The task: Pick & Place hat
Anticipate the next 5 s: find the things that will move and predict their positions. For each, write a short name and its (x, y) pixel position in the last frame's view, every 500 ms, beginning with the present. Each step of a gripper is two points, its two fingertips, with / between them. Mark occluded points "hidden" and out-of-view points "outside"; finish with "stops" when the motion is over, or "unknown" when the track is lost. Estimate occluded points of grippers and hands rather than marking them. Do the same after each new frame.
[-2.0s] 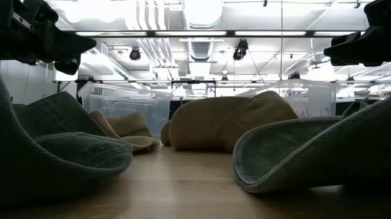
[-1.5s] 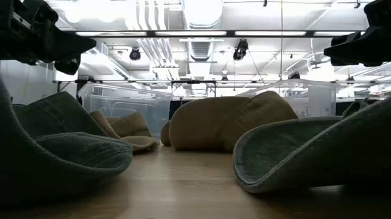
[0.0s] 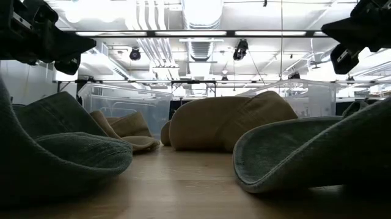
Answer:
tan cap: (234, 123) (234, 123) (234, 123) (234, 123) (234, 123) (234, 123) (234, 123) (234, 123) (237, 116) (245, 97) (248, 66)
robot's right gripper: (323, 28)/(323, 28) (332, 22)/(332, 22) (318, 34)/(318, 34) (315, 23)/(312, 26) outside/(281, 14) (245, 5)/(240, 22) (232, 77)/(229, 79) (230, 115)/(227, 110) (227, 97)/(226, 97) (238, 67)/(237, 67) (241, 33)/(241, 33)

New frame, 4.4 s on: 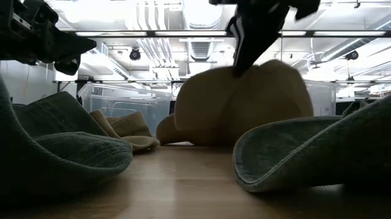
tan cap: (245, 103) (247, 72) (246, 44) (252, 40) (262, 50) (270, 71) (277, 84) (283, 101) (286, 121) (287, 125) (287, 125)
robot's right gripper: (237, 75)/(237, 75) (240, 39)/(239, 39) (241, 4)/(241, 4) (244, 1)/(244, 1) (257, 34)/(257, 34) (257, 59)/(257, 59) (256, 75)/(257, 75) (264, 79)/(264, 79) (262, 79)/(263, 79) (246, 75)/(248, 73) (217, 57)/(217, 57)

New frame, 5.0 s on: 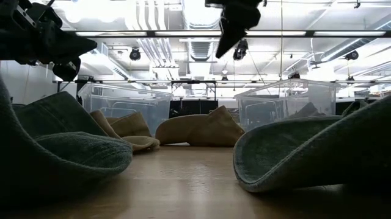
tan cap: (202, 129) (202, 129) (202, 129) (202, 129) (202, 129) (203, 129) (206, 114) (206, 75) (227, 51) (237, 52) (248, 59)
robot's right gripper: (217, 57)/(217, 57) (199, 60)/(200, 60) (194, 111)/(193, 108) (194, 117)/(193, 113) (194, 119)/(194, 116) (197, 121)/(197, 120) (201, 105)/(201, 105) (197, 56)/(197, 56) (217, 32)/(217, 32) (225, 39)/(225, 39) (237, 48)/(237, 48)

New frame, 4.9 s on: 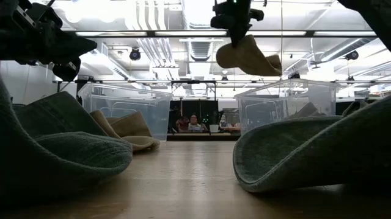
tan cap: (248, 58) (250, 61) (274, 65) (289, 72) (289, 86) (289, 97) (290, 101) (290, 102) (290, 102) (293, 103) (292, 105)
robot's right gripper: (235, 47)/(235, 47) (238, 49)/(238, 49) (275, 49)/(275, 49) (271, 61)/(271, 61) (262, 76)/(262, 76) (259, 83)/(264, 81) (259, 78)/(264, 77) (267, 74)/(272, 71) (275, 78)/(280, 76) (281, 83)/(282, 83) (275, 86)/(276, 86)

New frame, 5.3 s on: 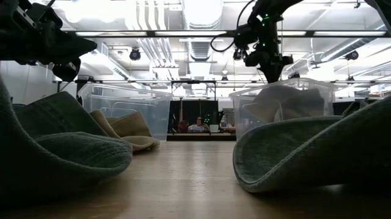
robot's left gripper: (92, 49)/(92, 49) (92, 49)/(92, 49) (92, 49)/(92, 49) (92, 49)/(92, 49) (92, 49)/(92, 49) (92, 49)/(92, 49) (93, 44)/(93, 43) (91, 45)/(91, 44) (95, 35)/(90, 23) (101, 26)/(93, 13) (103, 30)/(96, 16)
robot's right gripper: (271, 89)/(272, 89) (274, 99)/(274, 99) (271, 102)/(273, 101) (268, 89)/(272, 89) (263, 69)/(265, 70) (266, 37)/(265, 40) (281, 38)/(277, 41) (293, 72)/(280, 83) (317, 101)/(292, 116) (351, 106)/(319, 126) (347, 150)/(337, 154)

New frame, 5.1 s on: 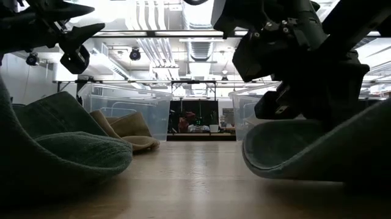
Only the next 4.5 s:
dark green cap: (341, 147) (307, 121) (253, 97) (222, 86) (221, 85) (220, 82) (219, 80) (201, 86) (181, 59) (159, 43)
robot's left gripper: (103, 30)/(96, 17) (110, 21)/(105, 8) (120, 46)/(117, 34) (143, 40)/(142, 28) (163, 46)/(165, 35) (166, 62)/(169, 53) (169, 57)/(170, 56) (154, 67)/(155, 67) (144, 36)/(144, 35) (124, 34)/(124, 34)
robot's right gripper: (345, 150)/(343, 151) (291, 91)/(291, 91) (238, 65)/(238, 65) (226, 55)/(226, 55) (227, 56)/(227, 56) (227, 56)/(227, 56) (223, 50)/(223, 50) (243, 44)/(240, 47) (252, 4)/(246, 12) (253, 11)/(247, 17)

